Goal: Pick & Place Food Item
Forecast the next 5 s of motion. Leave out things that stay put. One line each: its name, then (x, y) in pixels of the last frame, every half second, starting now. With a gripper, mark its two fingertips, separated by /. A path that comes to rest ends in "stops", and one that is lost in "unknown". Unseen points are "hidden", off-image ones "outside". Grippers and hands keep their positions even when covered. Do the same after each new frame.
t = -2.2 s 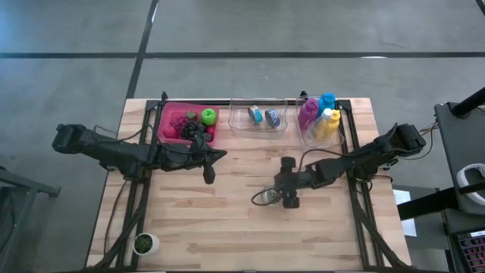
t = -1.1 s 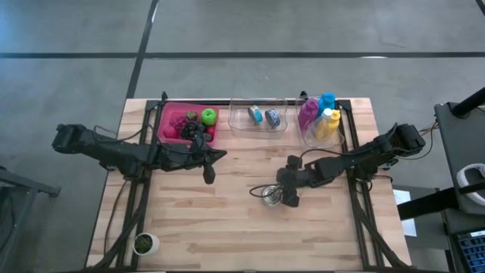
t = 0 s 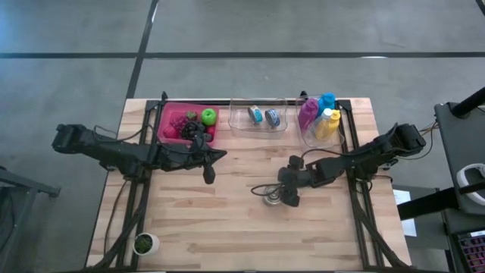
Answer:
robot's right gripper: (279, 188)/(281, 177) (280, 187)/(283, 177) (282, 187)/(285, 177) (281, 187)/(284, 177) (283, 185)/(287, 175) (286, 179)/(290, 169) (281, 184)/(286, 174) (277, 188)/(284, 179) (271, 191)/(278, 183) (273, 187)/(280, 178) (273, 187)/(280, 178)

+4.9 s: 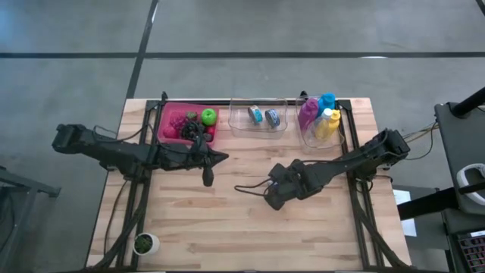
robot's left gripper: (228, 156)/(228, 156) (229, 164)/(229, 164) (229, 164)/(229, 164) (229, 164)/(229, 164) (229, 164)/(229, 164) (229, 164)/(229, 164) (229, 164)/(229, 164) (229, 164)/(229, 164) (229, 164)/(229, 164) (228, 165)/(228, 165) (217, 167)/(217, 167)

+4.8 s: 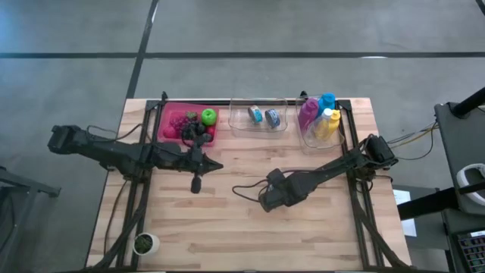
robot's left gripper: (223, 167)/(223, 167) (208, 165)/(208, 166) (196, 162)/(196, 162) (188, 160)/(188, 160) (184, 160)/(184, 160) (191, 166)/(191, 166) stops

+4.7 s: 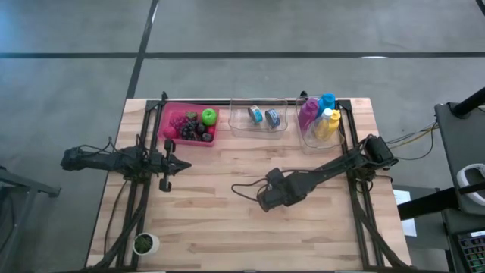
robot's right gripper: (268, 192)/(280, 185) (270, 191)/(277, 186) (267, 182)/(273, 177) (254, 150)/(259, 143) (246, 125)/(249, 117) (244, 124)/(246, 116) (244, 124)/(246, 115) (245, 126)/(247, 116) (244, 124)/(247, 111) (250, 125)/(252, 115) (276, 136)/(276, 135)

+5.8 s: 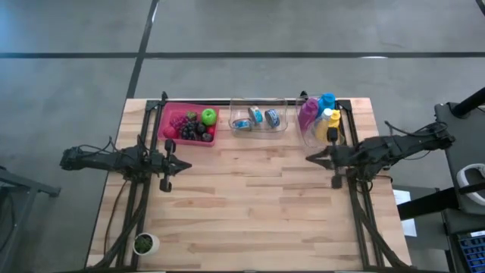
robot's right gripper: (305, 159)/(305, 159) (324, 154)/(324, 154) (330, 150)/(330, 150) (312, 157)/(312, 157) (307, 162)/(307, 162) stops

